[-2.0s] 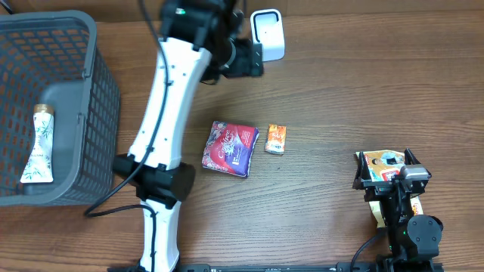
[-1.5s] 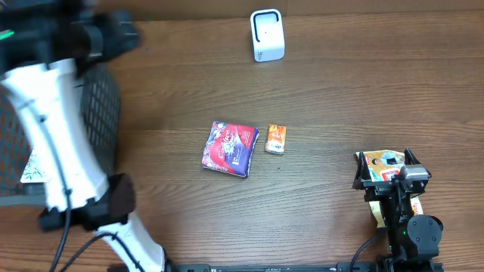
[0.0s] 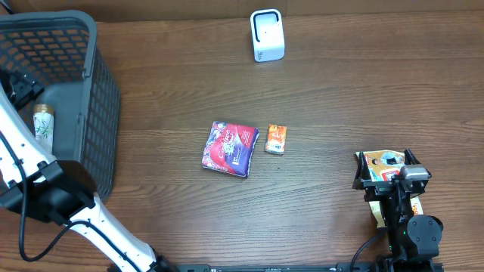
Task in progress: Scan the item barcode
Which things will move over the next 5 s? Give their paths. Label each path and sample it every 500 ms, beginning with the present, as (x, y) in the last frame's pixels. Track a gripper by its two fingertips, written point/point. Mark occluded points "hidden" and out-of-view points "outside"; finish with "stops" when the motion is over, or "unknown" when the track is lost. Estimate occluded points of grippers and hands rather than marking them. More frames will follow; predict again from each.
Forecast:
white tube with gold cap: (40, 145) (40, 145) (40, 145) (40, 145) (55, 148) (58, 140) (132, 80) (204, 58) (268, 101) (302, 133) (314, 137)
robot's left gripper: outside/(32, 102) (15, 144)/(46, 116) (21, 142)/(50, 116) (29, 144)/(60, 121) (54, 146)/(63, 140) (58, 138)/(58, 138) (50, 35)/(50, 34) (249, 60)/(250, 60) (307, 109)/(307, 109) (305, 123)/(306, 123) (294, 116)/(317, 114)

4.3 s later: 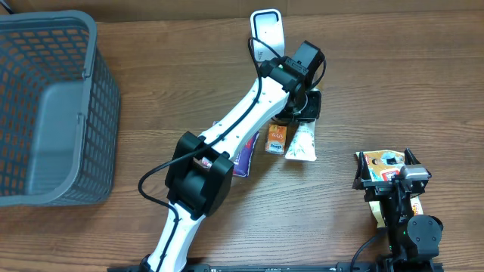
white tube with gold cap: (306, 126) (308, 137) (318, 137) stops
robot's left gripper: (308, 118)/(308, 118) (294, 125)/(317, 124) (278, 82)/(310, 78) (207, 107)/(255, 106) (179, 149)/(228, 151) (172, 168)/(220, 170) (174, 166)/(223, 167) (168, 163)/(216, 164) (162, 161)/(204, 178) (156, 159)/(199, 177) (144, 157)/(184, 160)

